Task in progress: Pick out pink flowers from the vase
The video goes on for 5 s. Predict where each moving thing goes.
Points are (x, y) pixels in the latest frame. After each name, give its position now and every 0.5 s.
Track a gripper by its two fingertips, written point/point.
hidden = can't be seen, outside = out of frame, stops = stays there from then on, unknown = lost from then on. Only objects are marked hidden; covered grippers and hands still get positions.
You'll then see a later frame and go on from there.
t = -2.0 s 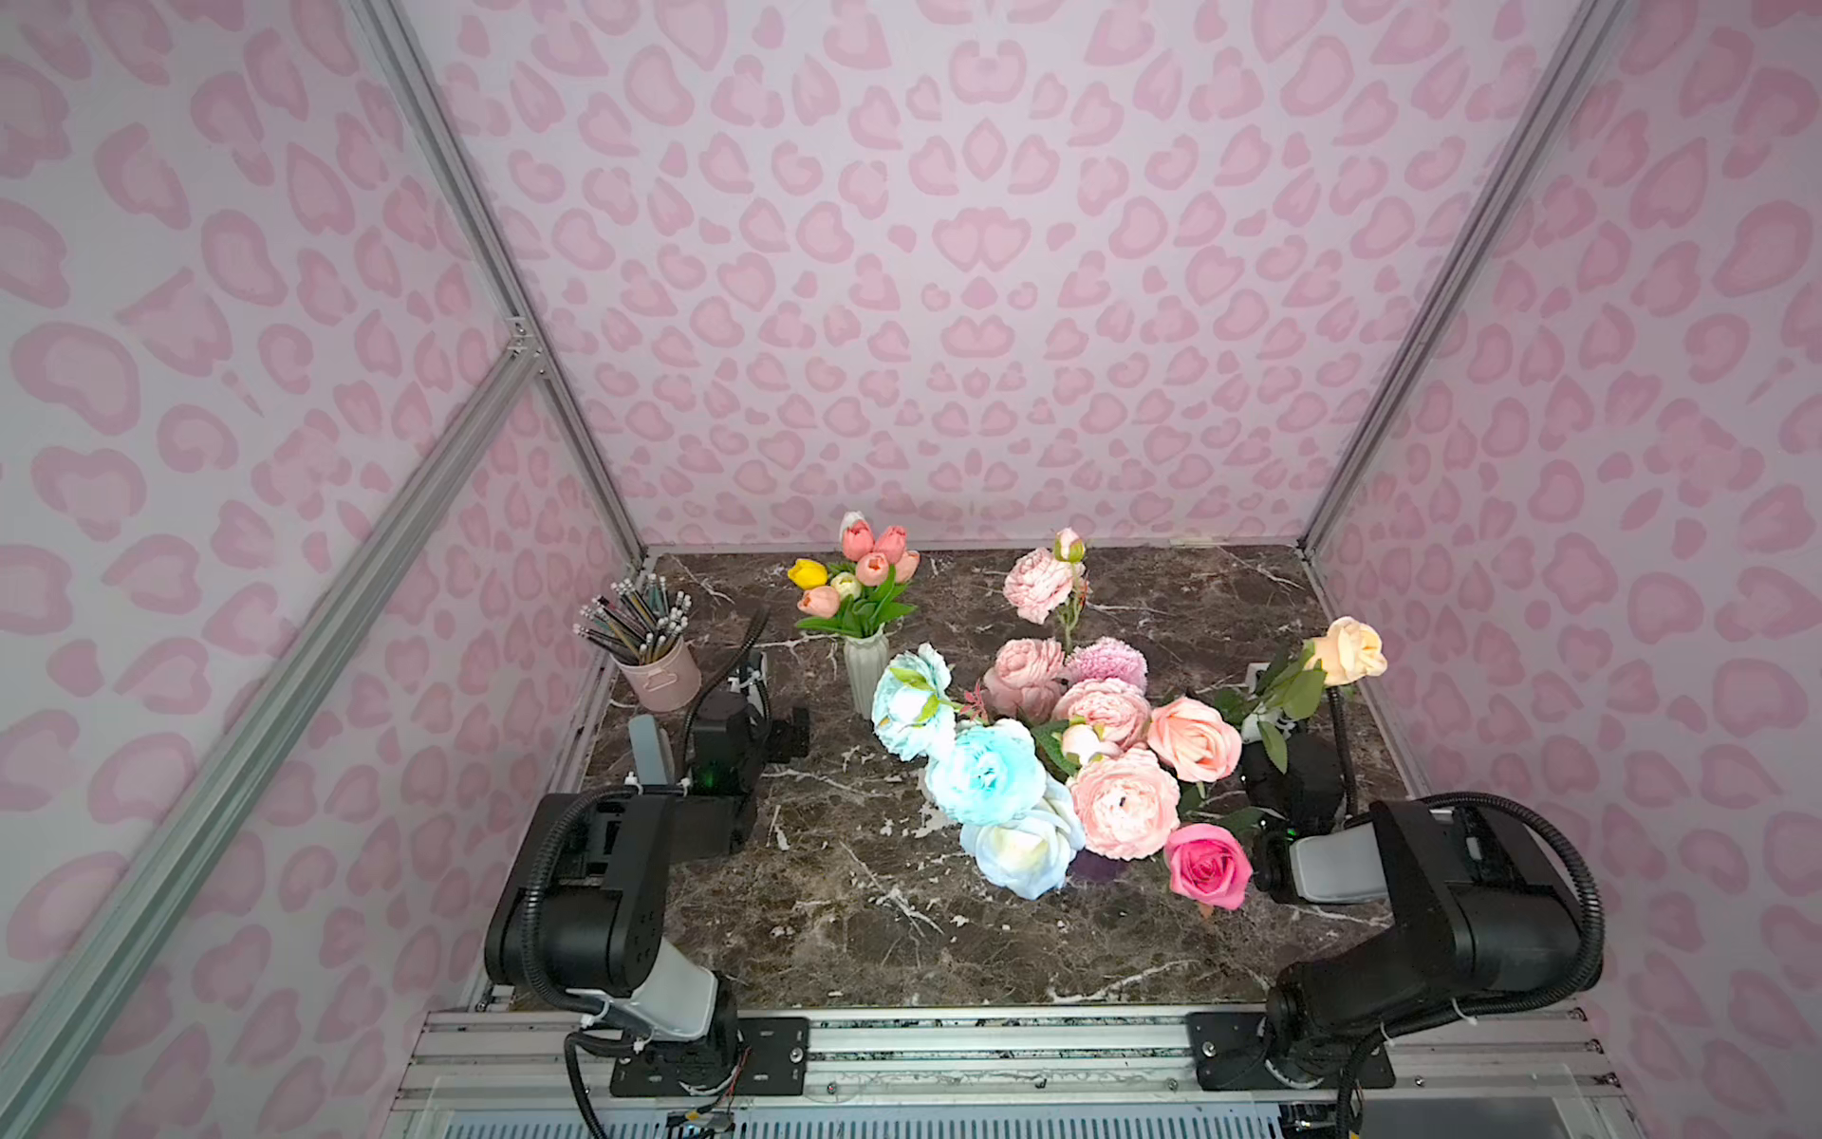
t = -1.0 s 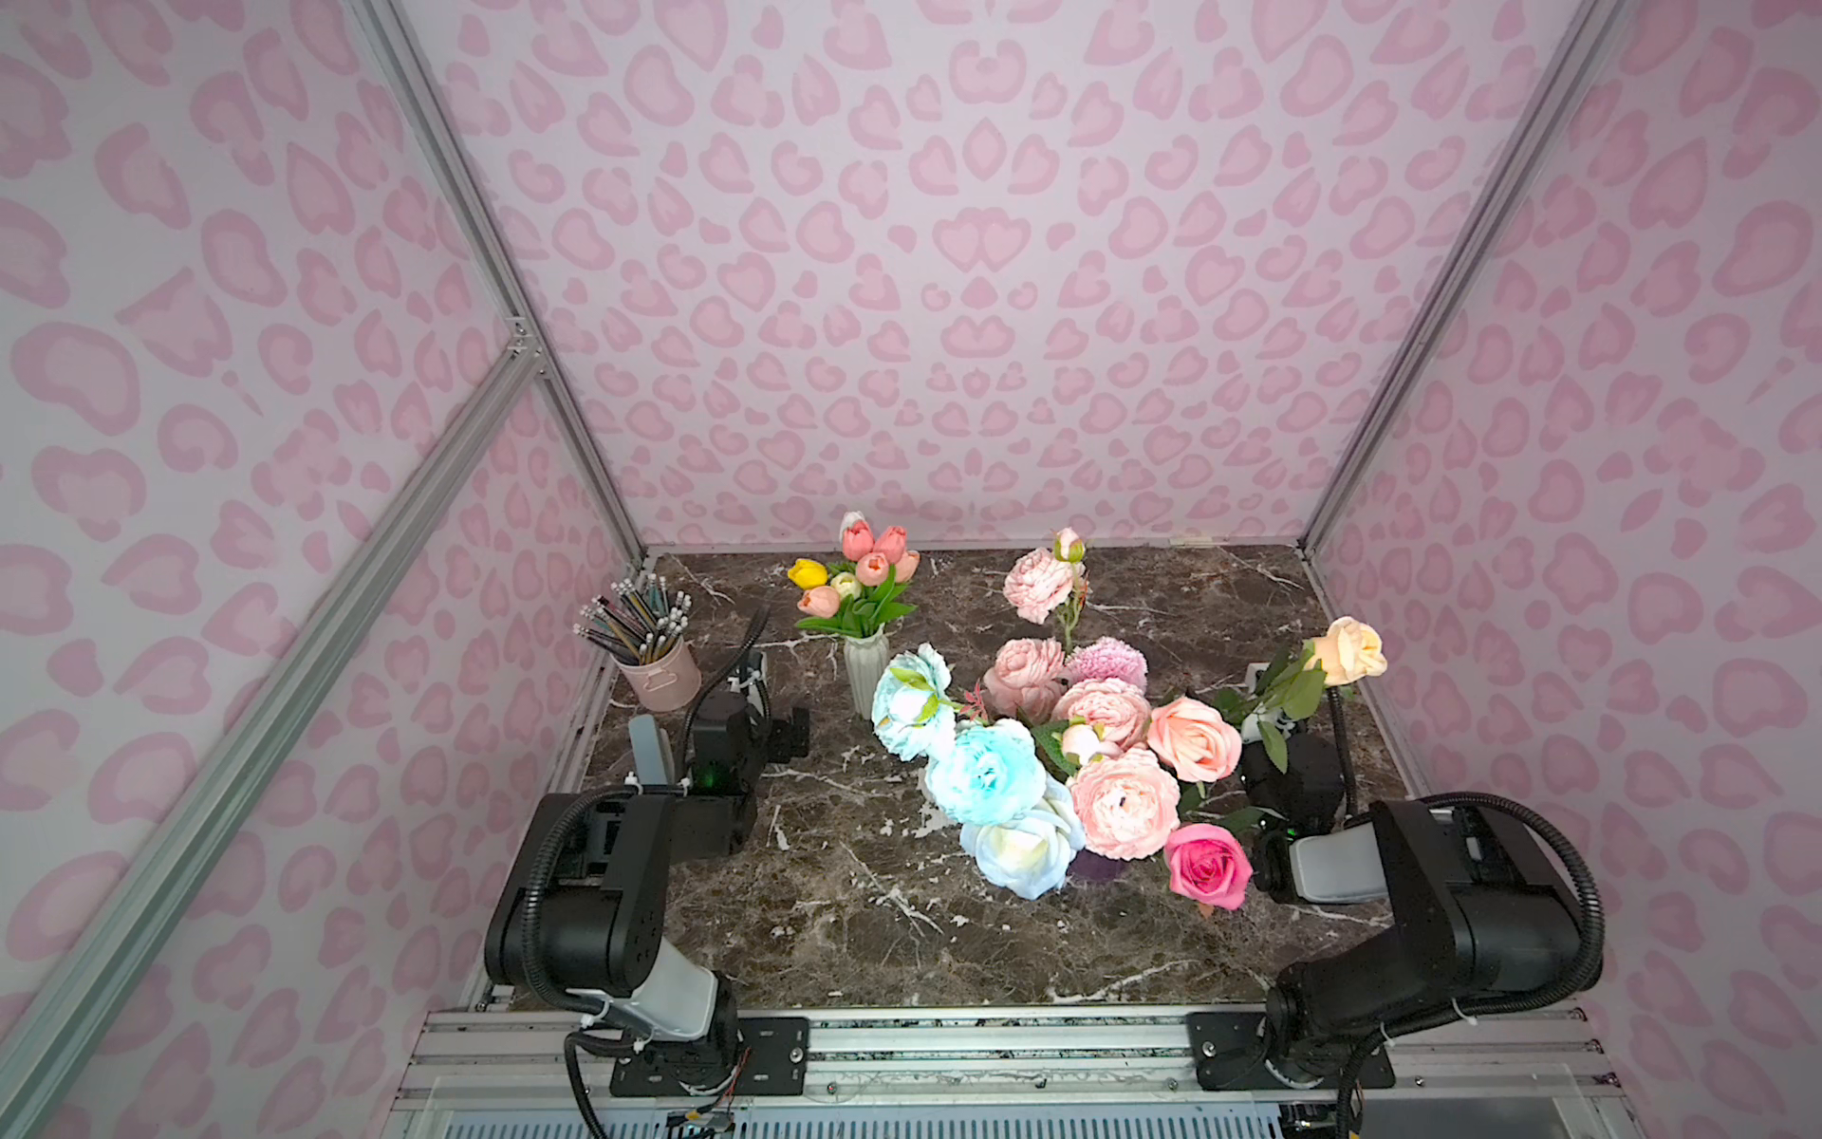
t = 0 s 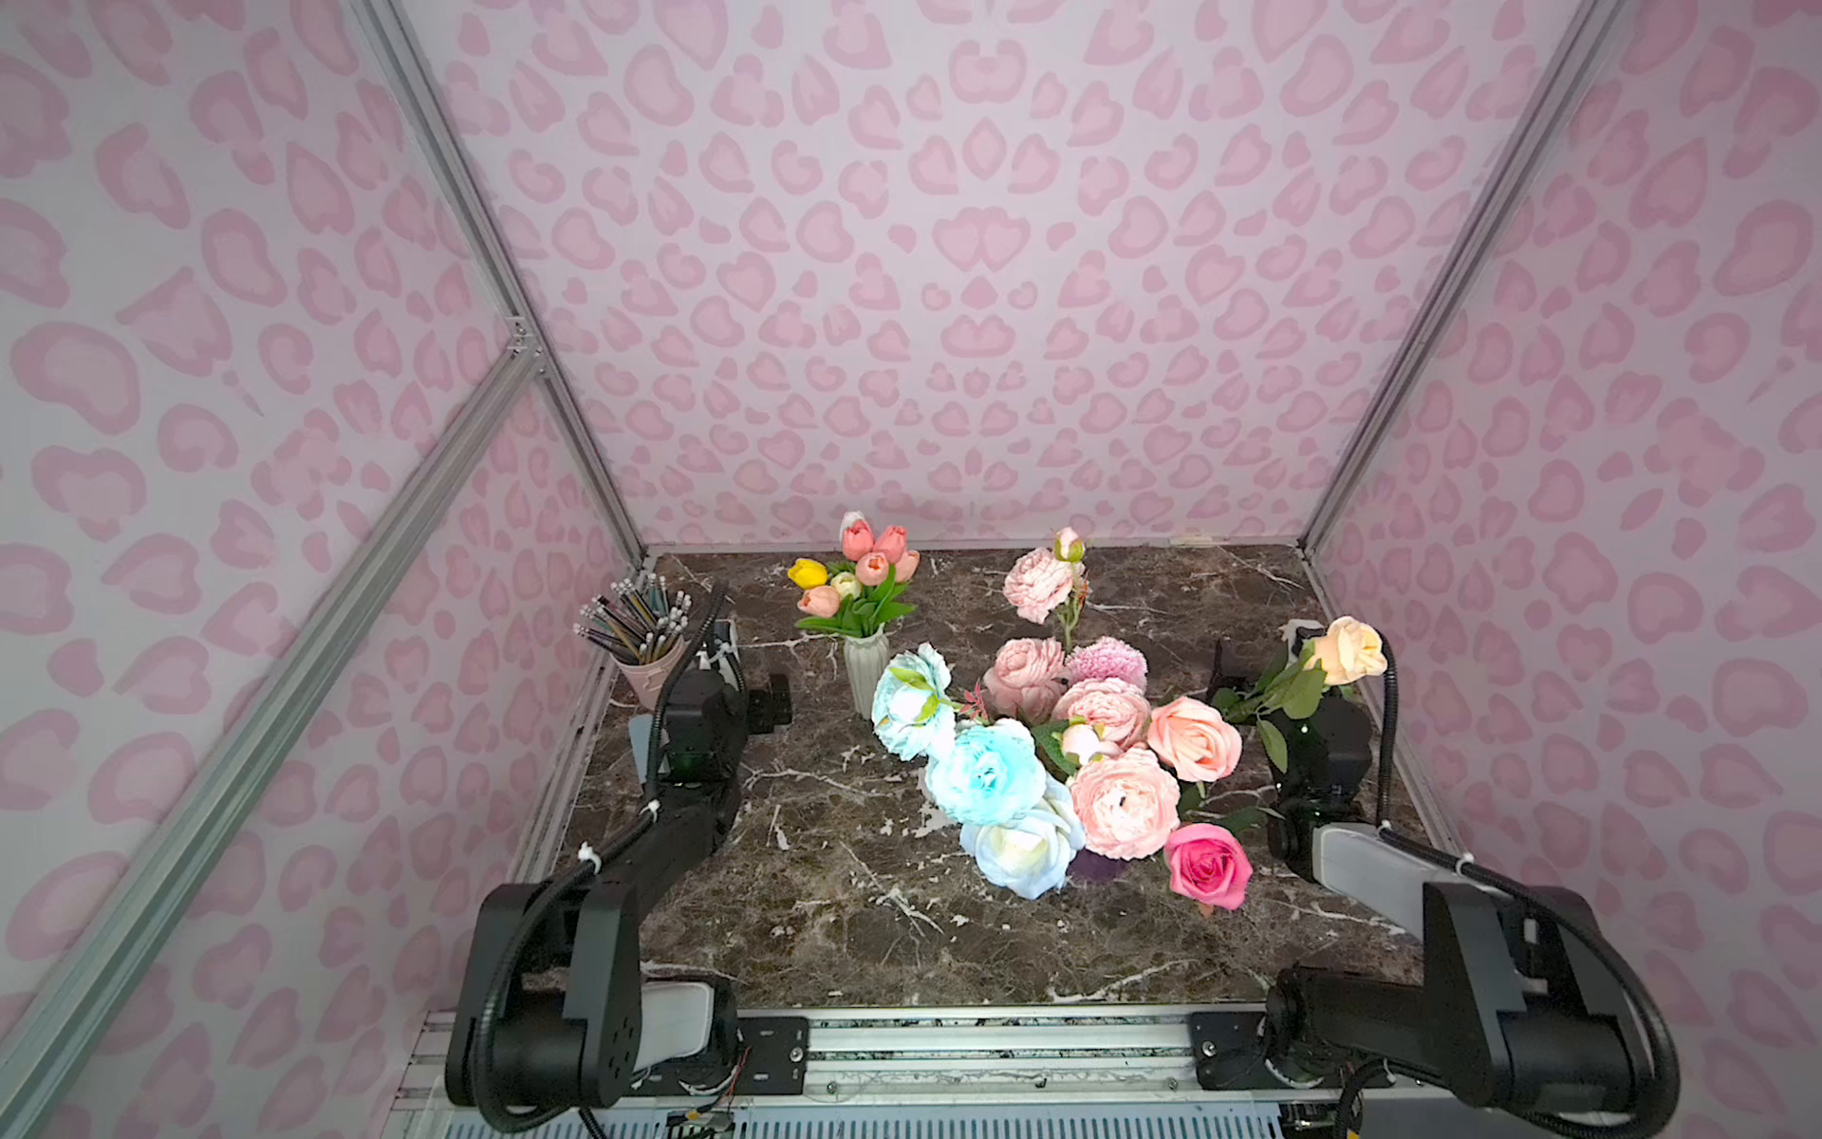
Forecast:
robot's left gripper: (707, 667)/(778, 664) (752, 653)/(826, 646) (789, 754)/(857, 754) (837, 782)/(902, 785) (910, 780)/(966, 819) (976, 779)/(1013, 836) (983, 770)/(1020, 839) (1003, 764)/(1037, 831) (1034, 754)/(1062, 799) (1059, 762)/(1064, 770) (1053, 754)/(1055, 758)
robot's right gripper: (1209, 644)/(1282, 645) (1264, 623)/(1343, 624) (1289, 699)/(1341, 693) (1257, 733)/(1303, 736) (1221, 724)/(1254, 738) (1230, 716)/(1253, 726) (1235, 699)/(1258, 704) (1267, 702)/(1286, 702) (1296, 715)/(1311, 716) stops

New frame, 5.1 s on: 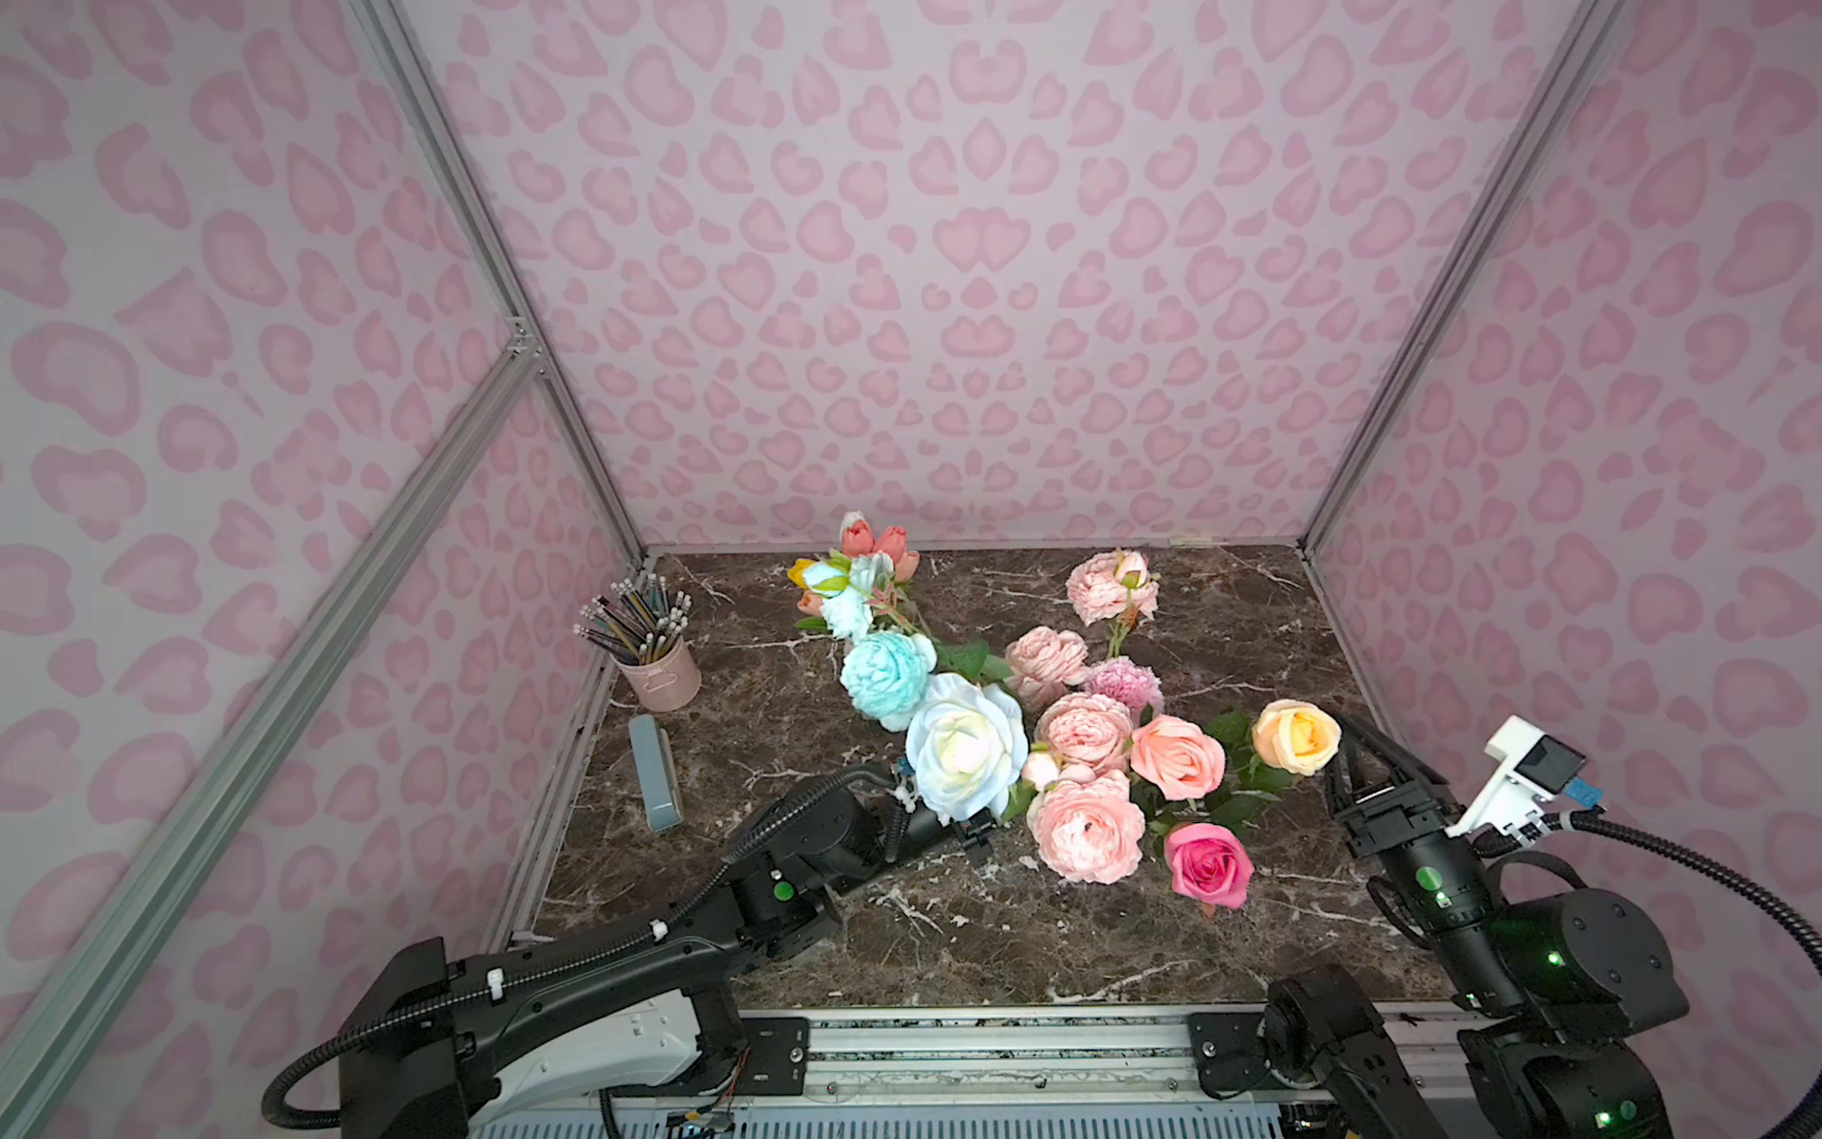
pale pink peony stem: (1082, 789) (1091, 817) (1068, 817) (1061, 813) (1060, 801) (1056, 786) (1023, 775) (985, 759) (926, 740) (887, 731) (937, 689)
hot pink rose: (1201, 851) (1209, 844) (1216, 843) (1216, 843) (1223, 843) (1235, 843) (1216, 848) (1149, 860) stops
pink carnation: (1119, 700) (1112, 693) (1104, 686) (1104, 686) (1104, 685) (1104, 683) (1106, 682) (1110, 686) (1110, 686) (1111, 682) (1119, 661)
robot's left gripper: (1048, 750)/(1050, 754) (1061, 761)/(1065, 769) (1028, 795)/(1038, 814) (1076, 816)/(1090, 847) (1087, 774)/(1103, 797) (1094, 773)/(1096, 775) (1069, 761)/(1071, 763) (1051, 740)/(1052, 742) (1015, 709)/(1017, 712) (993, 675)/(995, 679) (1033, 627)/(1035, 630)
robot's right gripper: (1311, 719)/(1328, 720) (1306, 723)/(1326, 724) (1302, 737)/(1322, 737) (1302, 742)/(1321, 744) (1301, 745)/(1320, 747) (1304, 743)/(1322, 744) (1306, 740)/(1326, 741) (1318, 728)/(1342, 727) (1343, 673)/(1378, 663) (1221, 614)/(1254, 585) (1145, 639)/(1173, 569)

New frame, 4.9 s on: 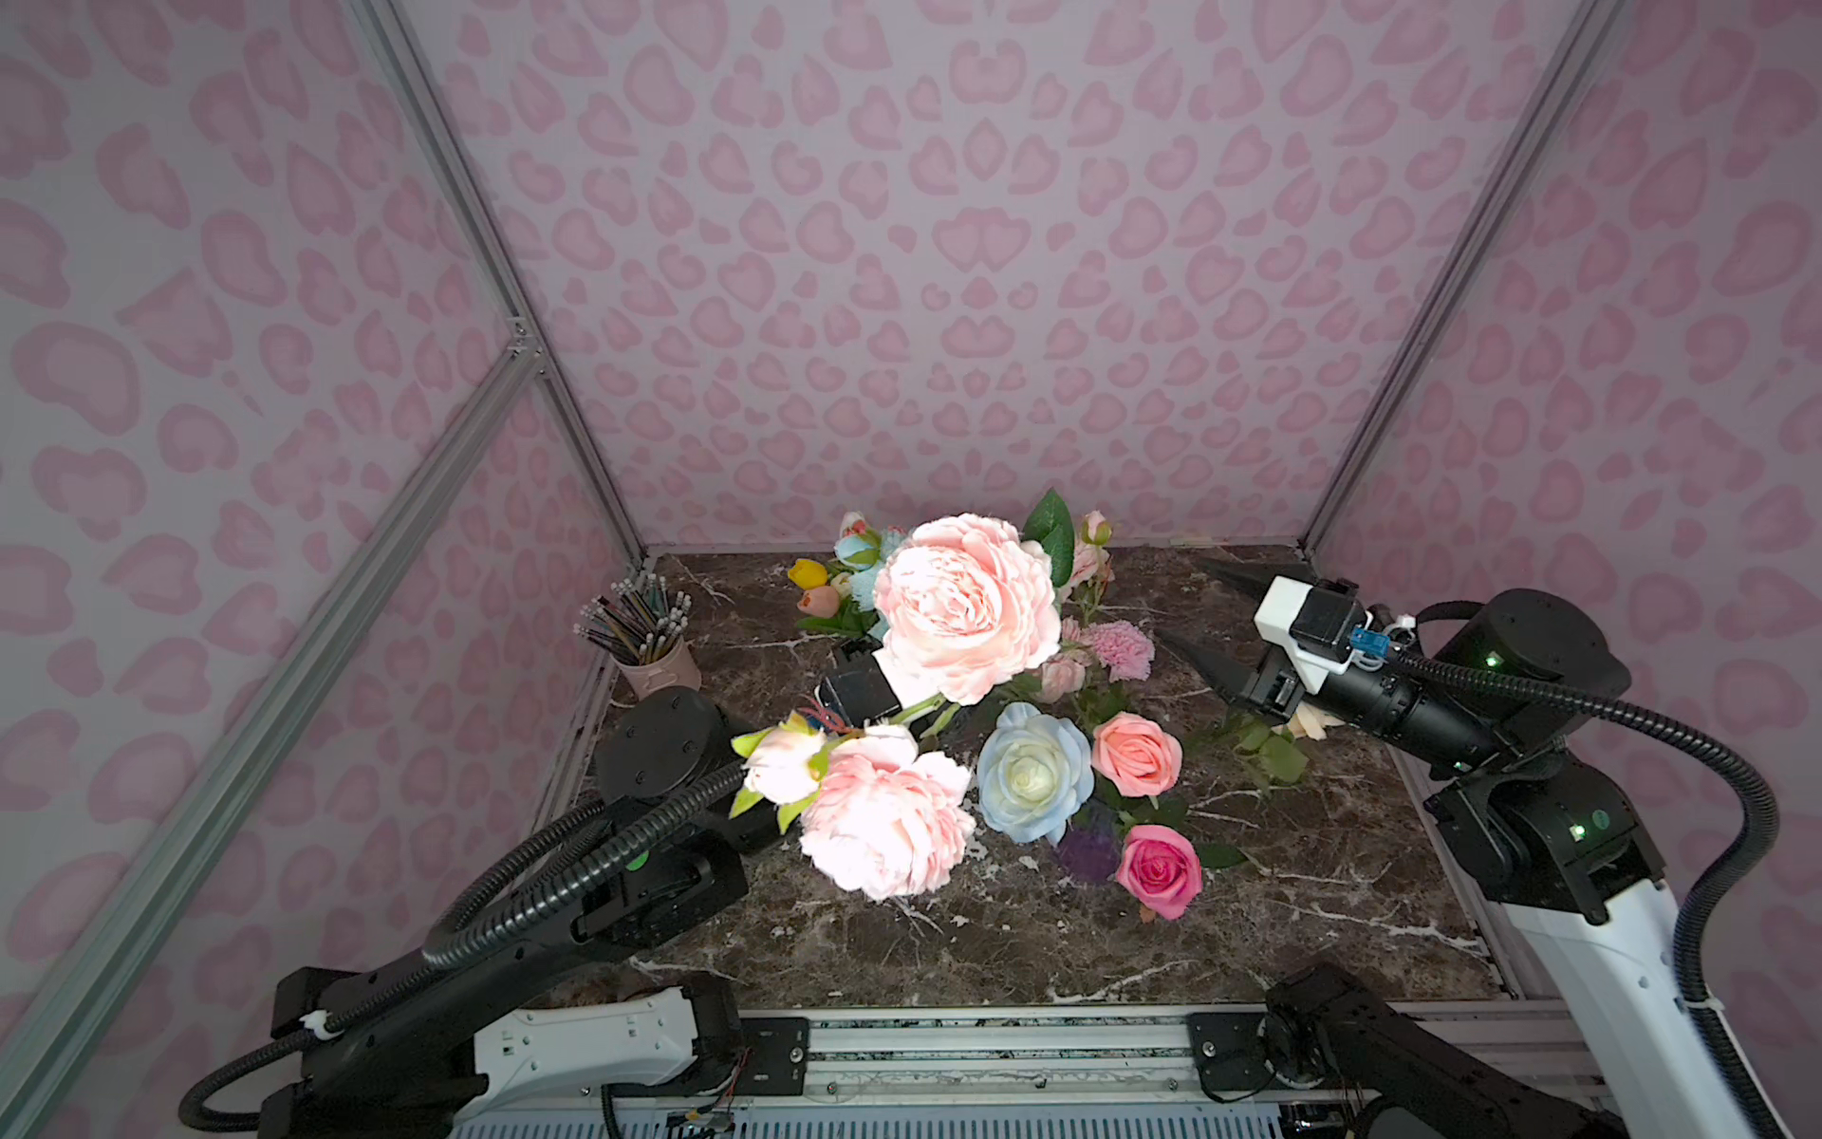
pale pink peony stem: (928, 695) (974, 666) (1007, 624) (1392, 269) (1402, 321) (1265, 504) (1192, 596) (1167, 626) stops
robot's left gripper: (1025, 638)/(1027, 641) (1079, 612)/(1081, 616) (1077, 600)/(1093, 632) (1023, 584)/(1069, 664) (978, 618)/(1022, 689) (900, 654)/(946, 719) (875, 676)/(920, 746) (888, 680)/(932, 750) (876, 679)/(920, 745) (917, 796)/(940, 859) (1035, 868)/(1052, 928)
robot's right gripper: (1152, 642)/(1180, 578) (1100, 663)/(1114, 599) (1112, 617)/(1114, 614) (1257, 457)/(1260, 454) (1308, 518)/(1310, 518) (1222, 668)/(1224, 668) (1170, 725)/(1172, 725) (1171, 743)/(1181, 743) (1184, 706)/(1211, 709) (1251, 675)/(1289, 690) (1226, 682)/(1257, 697)

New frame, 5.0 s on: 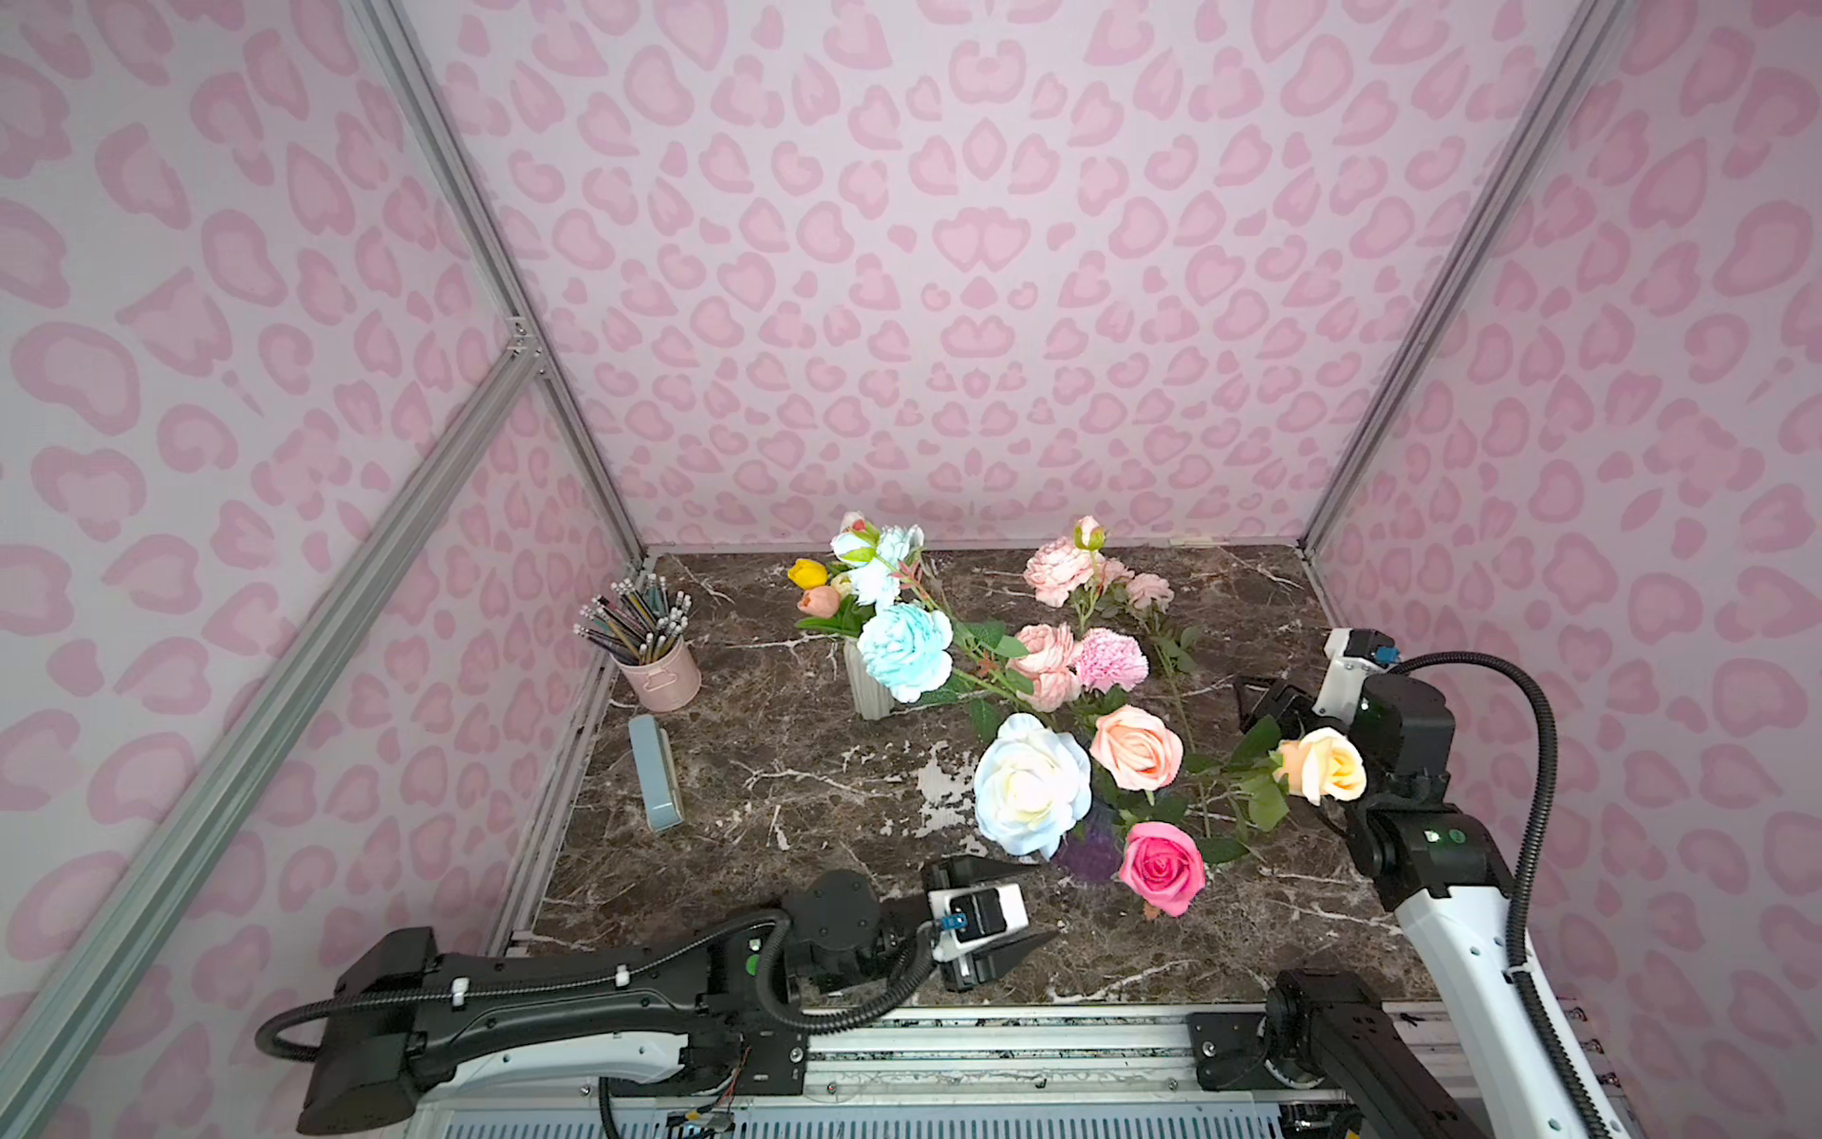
hot pink rose: (1162, 857) (1162, 857) (1162, 851) (1108, 809) (1074, 795) (1021, 772) (917, 783) (804, 801) (745, 855) (747, 892) (775, 908)
robot's left gripper: (1035, 868)/(1052, 928) (1087, 819)/(1115, 868) (1108, 789)/(1131, 821) (1112, 794)/(1115, 798) (1100, 794)/(1103, 798) (1069, 766)/(1071, 769) (988, 763)/(991, 767) (946, 763)/(948, 768) (903, 796)/(905, 801) (931, 835)/(932, 840) (924, 833)/(925, 838)
robot's right gripper: (1226, 682)/(1257, 697) (1227, 664)/(1258, 678) (1230, 661)/(1260, 675) (1236, 660)/(1267, 673) (1251, 647)/(1284, 660) (1309, 600)/(1345, 609) (1240, 648)/(1269, 606) (1154, 632)/(1174, 577) (976, 832)/(984, 769) (957, 826)/(965, 775) (974, 827)/(980, 776)

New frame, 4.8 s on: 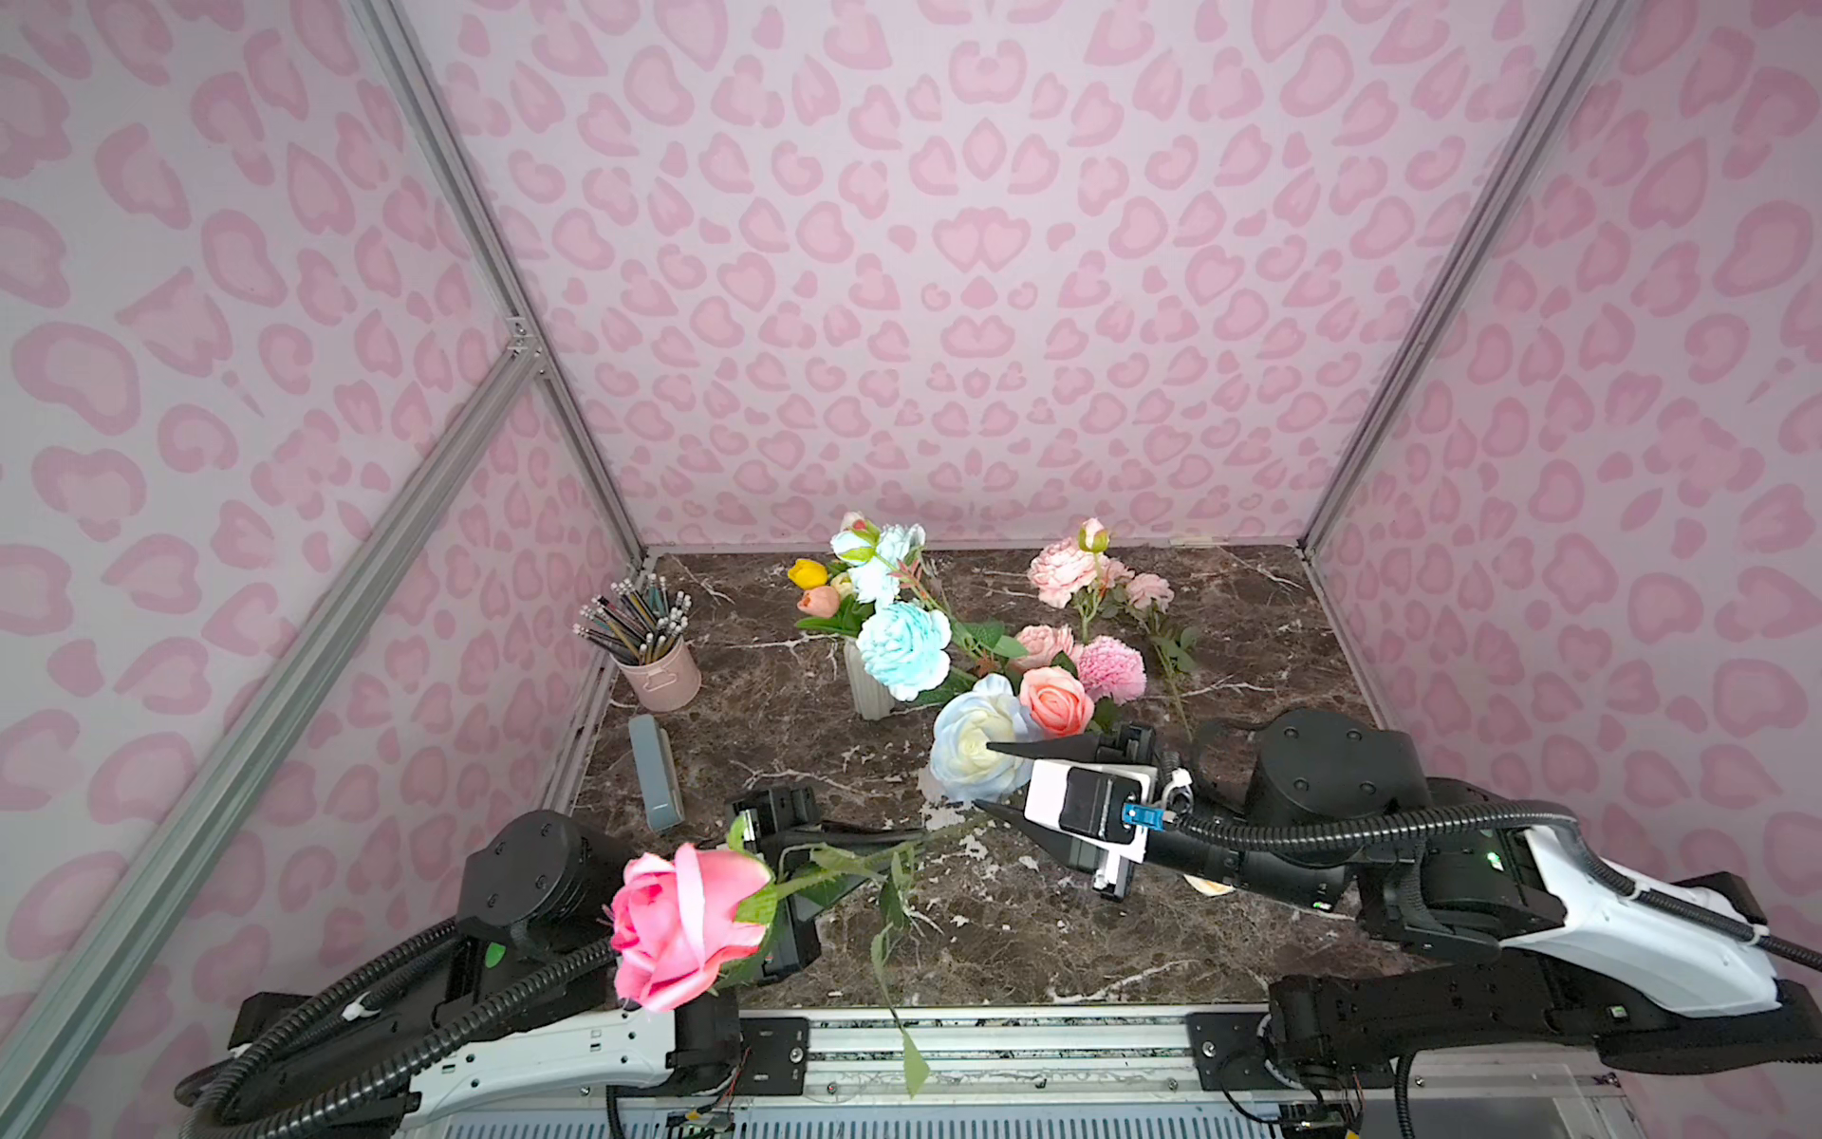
hot pink rose: (757, 906) (803, 911) (774, 928) (766, 878) (827, 809) (1135, 653) (1307, 460) (1359, 383) (1343, 375) (1262, 422) (1220, 537)
robot's left gripper: (927, 837)/(927, 842) (941, 839)/(942, 844) (917, 837)/(918, 841) (910, 842)/(911, 846) (904, 795)/(925, 875) (903, 777)/(929, 854) (932, 787)/(955, 861) (934, 792)/(957, 863) (969, 806)/(987, 878) (967, 824)/(981, 896) (959, 835)/(973, 905)
robot's right gripper: (980, 820)/(988, 769) (951, 838)/(956, 785) (960, 856)/(962, 800) (941, 839)/(941, 837) (956, 812)/(957, 809) (1075, 737)/(1076, 734) (1168, 751)/(1168, 749) (1212, 631)/(1214, 630) (1257, 568)/(1259, 568) (1233, 593)/(1234, 593) (1206, 689)/(1207, 689)

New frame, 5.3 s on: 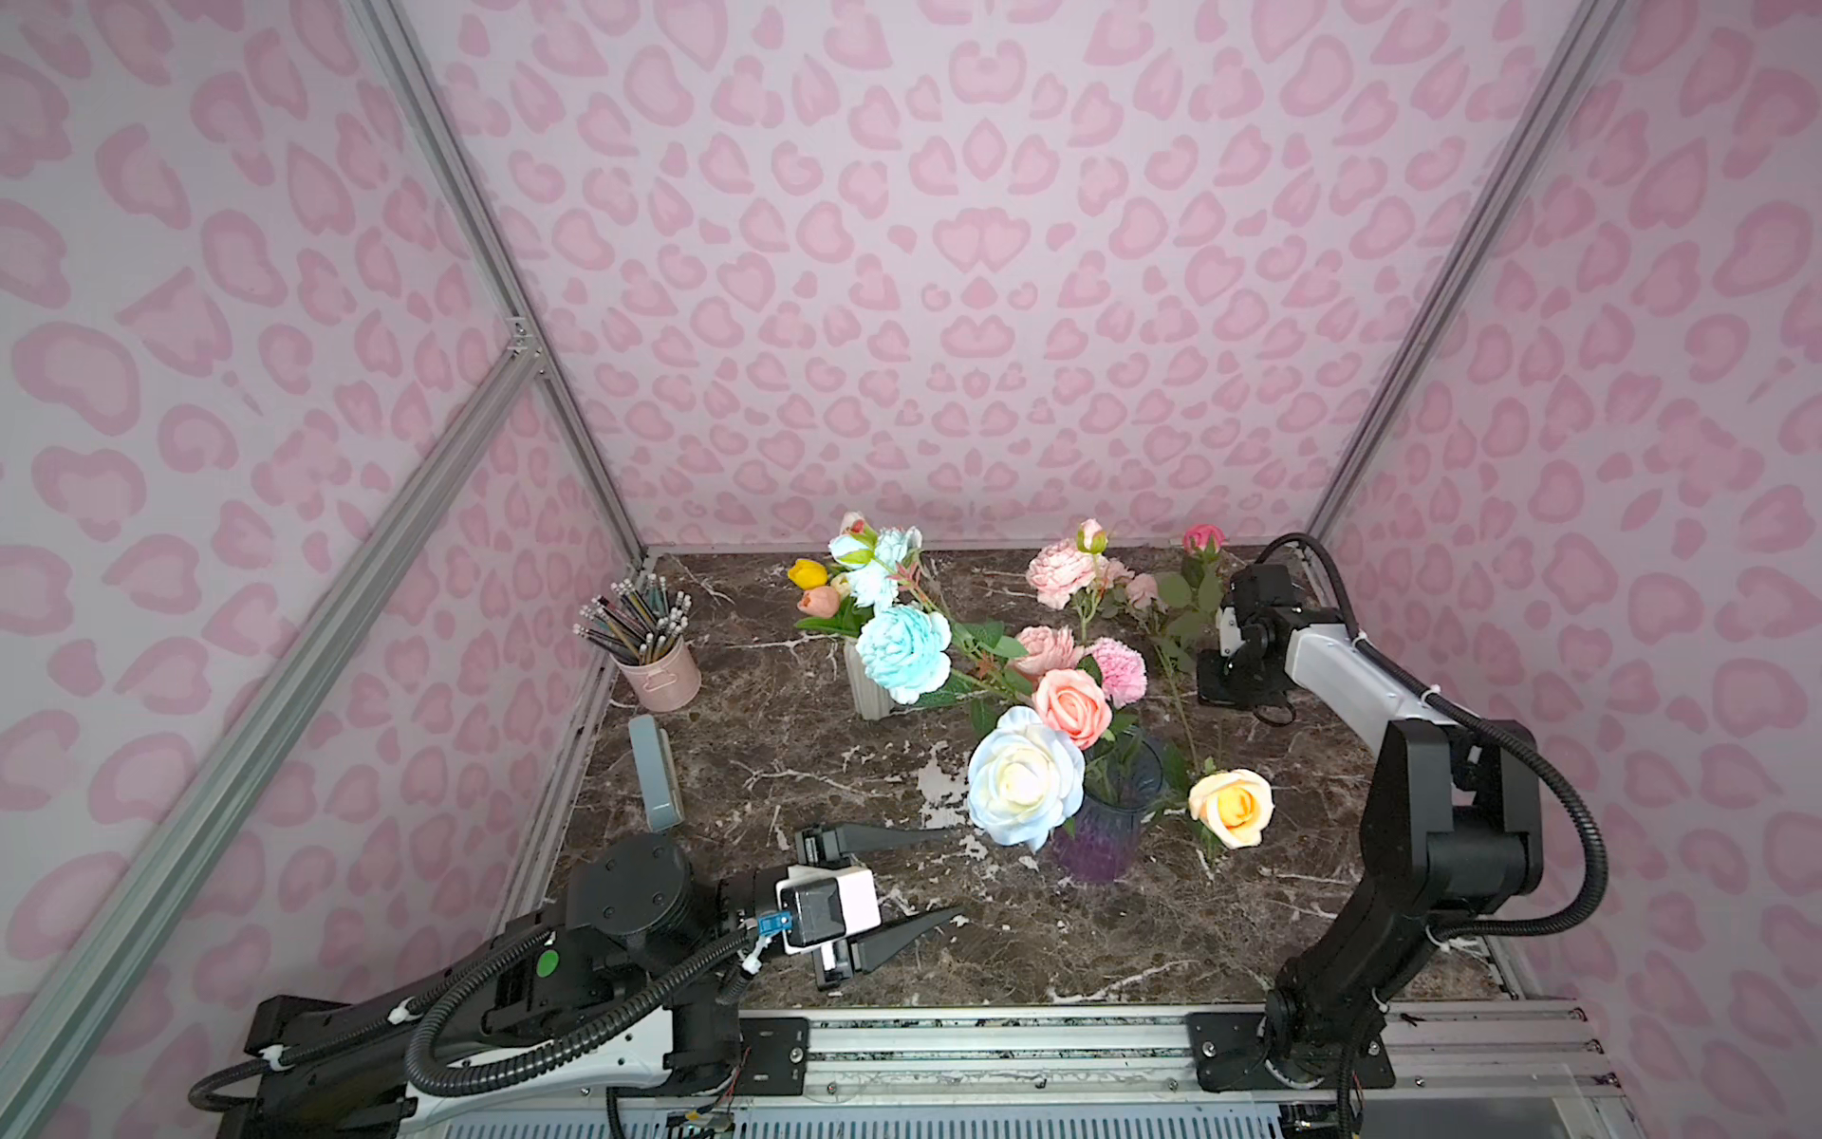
pink carnation: (1110, 683) (1110, 683) (1110, 683) (1110, 683) (1110, 689) (1110, 709) (1113, 703) (1113, 703) (1110, 700) (1135, 671) (1173, 641)
robot's right gripper: (1205, 694)/(1206, 694) (1185, 706)/(1200, 708) (1200, 686)/(1226, 691) (1159, 633)/(1178, 629) (1112, 709)/(1129, 676) (1096, 728)/(1104, 705) (1122, 718)/(1132, 692) (1119, 762)/(1128, 730) (1099, 758)/(1104, 735) (1108, 738)/(1108, 737) (1143, 675)/(1144, 674)

